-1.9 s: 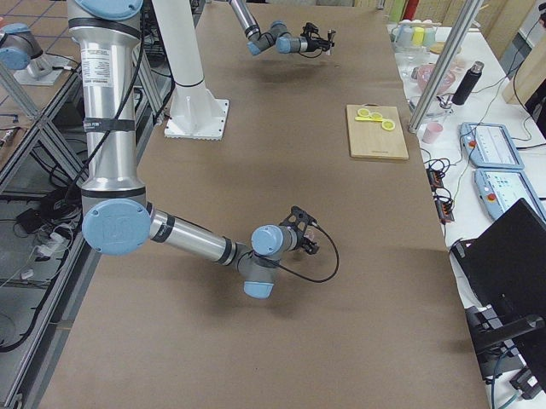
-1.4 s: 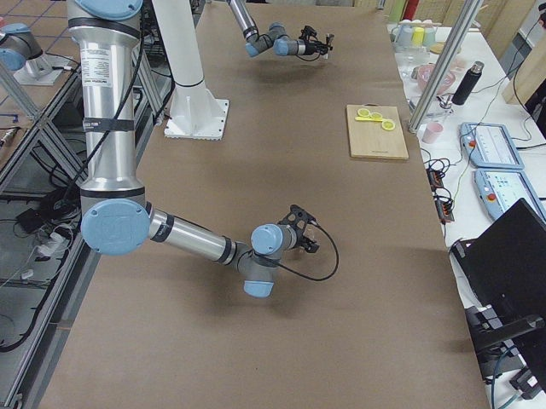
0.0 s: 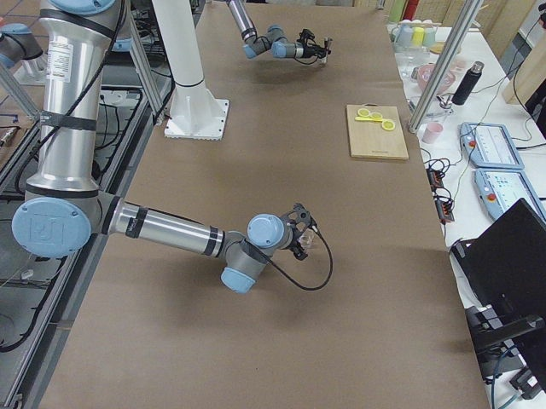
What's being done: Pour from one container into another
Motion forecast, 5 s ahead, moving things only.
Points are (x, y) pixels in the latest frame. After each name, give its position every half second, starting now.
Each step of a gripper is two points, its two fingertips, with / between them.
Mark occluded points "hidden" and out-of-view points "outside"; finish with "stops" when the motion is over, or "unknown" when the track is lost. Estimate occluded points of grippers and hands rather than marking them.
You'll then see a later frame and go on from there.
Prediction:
robot's left gripper: (329, 51)/(330, 53) (328, 51)/(331, 54) (326, 50)/(331, 55) (324, 49)/(332, 57) (324, 47)/(332, 55) (322, 41)/(330, 49) (322, 35)/(330, 43) (323, 25)/(331, 34) (323, 24)/(328, 35) (322, 27)/(325, 39) (320, 28)/(318, 41)
robot's right gripper: (285, 230)/(301, 251) (277, 230)/(288, 254) (263, 228)/(266, 255) (253, 252)/(246, 280) (249, 263)/(237, 291) (252, 265)/(239, 294) (259, 259)/(247, 288) (260, 254)/(250, 283) (257, 254)/(253, 284) (257, 255)/(255, 285) (260, 254)/(259, 284)

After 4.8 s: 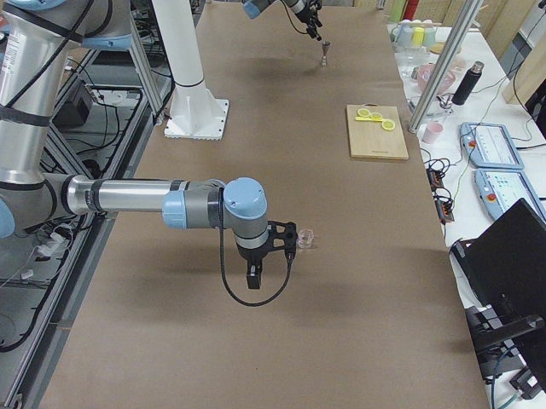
robot's left gripper: (321, 28)/(320, 41) (321, 26)/(315, 37) (327, 12)/(317, 22) outside/(320, 2) outside outside outside stops

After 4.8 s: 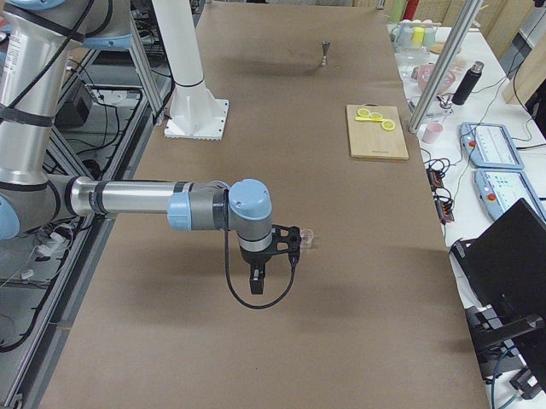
robot's left gripper: outside outside outside outside outside outside outside outside/(284, 1) outside stops

